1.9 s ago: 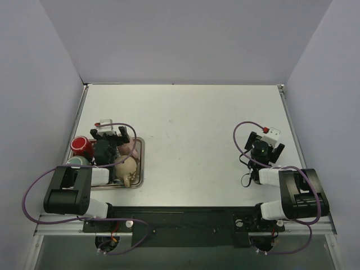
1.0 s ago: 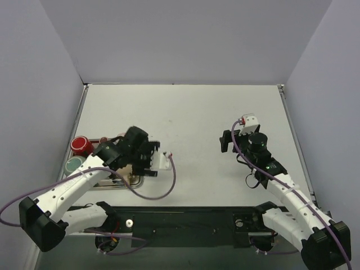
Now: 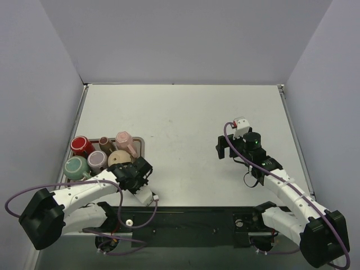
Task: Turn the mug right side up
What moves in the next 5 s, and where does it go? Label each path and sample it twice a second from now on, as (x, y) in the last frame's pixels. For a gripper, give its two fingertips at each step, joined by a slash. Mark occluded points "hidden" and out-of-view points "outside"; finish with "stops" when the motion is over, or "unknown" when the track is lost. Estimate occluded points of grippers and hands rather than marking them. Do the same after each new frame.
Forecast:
beige mug: (120, 161) (145, 149) (167, 155) (176, 153) (201, 143) (268, 157) (273, 159) stops
pink mug: (127, 145) (129, 145) (130, 145) (130, 145) (130, 145) hidden hidden hidden (147, 119) (163, 136) (180, 136)
robot's left gripper: (131, 175)/(130, 176) (158, 145)/(158, 148) (174, 142)/(175, 145) (177, 139)/(178, 142) (162, 120)/(170, 135) (138, 139)/(141, 157) (142, 139)/(139, 156) (139, 147)/(139, 148) (155, 118)/(156, 121) (175, 125)/(176, 127) (176, 120)/(178, 132)
robot's right gripper: (216, 147)/(235, 140) (203, 147)/(220, 141) (174, 154)/(186, 141) (172, 155)/(178, 147) (189, 144)/(190, 143) (259, 151)/(261, 152) (256, 149)/(266, 156) (255, 143)/(272, 153) (227, 138)/(246, 140) (176, 150)/(186, 140) (171, 145)/(172, 144)

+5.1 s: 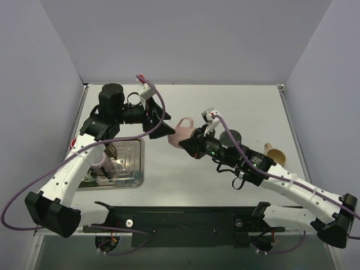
pink mug: (183, 136) (236, 152) (246, 155) (246, 155) (246, 155) (246, 155) (246, 155) hidden hidden hidden (246, 155)
small brown mug: (109, 148) (109, 148) hidden hidden hidden hidden hidden (161, 134) (163, 138) hidden (219, 153)
robot's left gripper: (171, 117)/(175, 130) (128, 129)/(137, 145) (116, 143)/(120, 159) (120, 143)/(116, 155) (117, 147)/(113, 156) (116, 150)/(116, 150) (136, 123)/(136, 123) (164, 115)/(165, 116) (173, 125)/(173, 125) (134, 129)/(142, 146) (110, 162)/(106, 178)
robot's right gripper: (180, 141)/(182, 140) (235, 157)/(237, 157) (229, 155)/(247, 155) (231, 149)/(253, 149) (228, 150)/(250, 149) (225, 151)/(247, 150) (220, 151)/(241, 146) (181, 144)/(194, 131) (162, 141)/(163, 140) (202, 144)/(204, 143) (211, 157)/(215, 156)

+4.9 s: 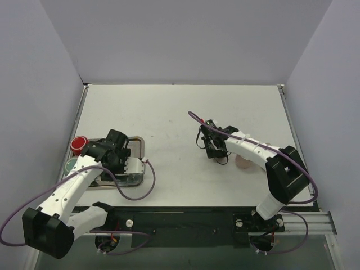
lilac mug with black handle: hidden hidden (98, 151) (98, 150) (100, 150) (121, 155) (161, 138) (175, 142) hidden (197, 151) (197, 151)
robot's left gripper: (112, 160)/(110, 177) (111, 160)/(105, 175) (118, 144)/(113, 159) (117, 150)/(111, 162) (112, 154)/(109, 159) (128, 140)/(128, 141) (160, 122)/(161, 124) (164, 121)/(168, 131) (107, 124)/(122, 137) (91, 166)/(94, 184) (90, 169)/(85, 186)
robot's right gripper: (211, 156)/(214, 156) (208, 154)/(219, 150) (208, 152)/(219, 149) (203, 156)/(215, 151) (202, 157)/(214, 152) (205, 155)/(217, 149) (182, 148)/(194, 136) (163, 150)/(164, 149) (184, 157)/(185, 156) (188, 157)/(190, 156) (182, 155)/(194, 150)

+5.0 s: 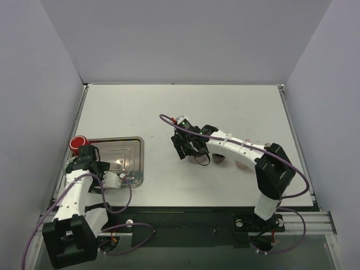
green mug: (76, 168) (73, 170) hidden (143, 138) (145, 142) hidden hidden (187, 173) stops
red mug: (82, 147) (80, 146) (82, 148) (83, 149) (83, 150) (83, 150) hidden (78, 147) (79, 146) (119, 126) (148, 143)
robot's left gripper: (90, 169)/(85, 186) (92, 169)/(92, 172) (109, 132)/(111, 136) (140, 116)/(141, 119) (141, 114)/(147, 126) (99, 128)/(112, 141) (93, 145)/(97, 161) (89, 147)/(86, 161) (94, 150)/(94, 151) (126, 118)/(127, 120) (156, 130)/(156, 132)
robot's right gripper: (182, 155)/(194, 149) (180, 155)/(192, 148) (180, 150)/(195, 142) (151, 148)/(163, 139) (141, 149)/(142, 148) (176, 179)/(178, 177) (178, 186)/(183, 180) (176, 184)/(185, 174) (176, 183)/(185, 173) (173, 169)/(187, 154) (154, 153)/(165, 141)

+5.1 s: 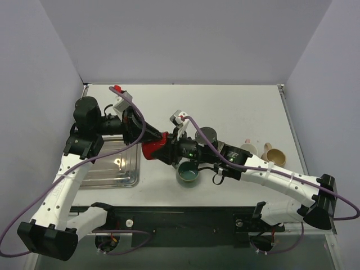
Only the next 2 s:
red mug: (156, 147) (194, 153) (220, 174) stops
robot's left gripper: (159, 134)/(159, 136) (131, 115)/(146, 123) (109, 137)/(126, 138) (107, 135)/(124, 135) (104, 134)/(122, 133)
robot's right gripper: (152, 153)/(155, 150) (199, 156)/(201, 155) (215, 181)/(217, 181) (204, 167)/(223, 162) (268, 140)/(288, 152)

